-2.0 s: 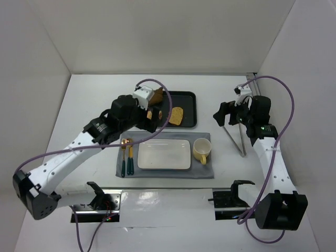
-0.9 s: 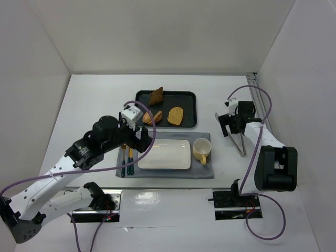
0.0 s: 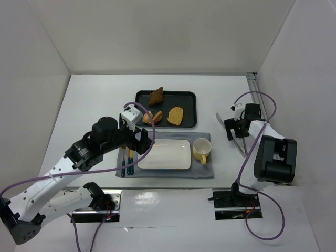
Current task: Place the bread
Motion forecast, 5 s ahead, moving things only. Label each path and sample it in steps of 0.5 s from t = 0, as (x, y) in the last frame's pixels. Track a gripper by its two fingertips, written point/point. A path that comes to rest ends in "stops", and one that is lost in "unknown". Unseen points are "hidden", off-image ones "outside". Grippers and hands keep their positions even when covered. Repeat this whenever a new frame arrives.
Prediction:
metal tongs: (236, 133) (235, 133) (233, 130) (219, 94) (191, 90) (177, 90) (176, 89) (176, 88) (177, 90) (175, 95) (174, 97)
robot's left gripper: (141, 130)/(154, 141) (141, 130)/(154, 141) (141, 130)/(154, 141) (138, 130)/(152, 140) (134, 128)/(149, 137) stops
robot's right gripper: (229, 138)/(244, 134) (231, 140)/(239, 138) (232, 138)/(234, 137) (216, 99)/(221, 96) (192, 95)/(196, 92) (179, 96)/(184, 92) (178, 95)/(183, 91) (179, 94)/(184, 90) (179, 96)/(185, 92) (177, 100)/(182, 97) (177, 101)/(179, 99)

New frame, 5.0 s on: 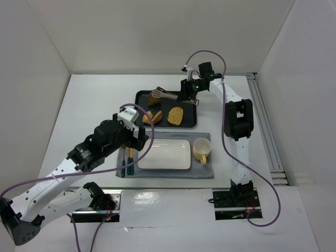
metal tongs: (174, 97) (175, 102) (184, 98) (180, 125) (177, 141) (178, 135) (183, 128) (188, 114) (189, 115) (189, 119) (189, 121)
dark brown croissant: (155, 97) (154, 101) (159, 99) (157, 133) (154, 150) stops
robot's right gripper: (177, 101)/(179, 99) (178, 105)/(180, 103) (188, 98)/(190, 96) (186, 127)/(187, 124) (183, 144)/(184, 140) (183, 139)/(184, 132) (188, 133)/(189, 126) (191, 121)/(195, 113) (191, 121)/(196, 114) (189, 125)/(194, 118) (190, 129)/(194, 121)

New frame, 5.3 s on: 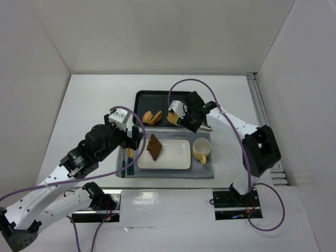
metal tongs: (190, 123) (189, 121) (188, 119) (191, 132) (197, 149) (198, 155) (200, 151) (223, 125) (235, 117) (238, 126) (239, 132)
yellow bread slice: (175, 117) (173, 114) (168, 109) (166, 122) (168, 144) (170, 152) stops
robot's right gripper: (191, 129)/(195, 121) (192, 127)/(194, 124) (189, 121)/(191, 117) (196, 134)/(198, 129) (204, 156)/(204, 151) (203, 160)/(203, 152) (201, 156)/(201, 146) (210, 124)/(215, 118) (239, 126)/(246, 123) (233, 138)/(244, 135) (236, 140)/(250, 138)

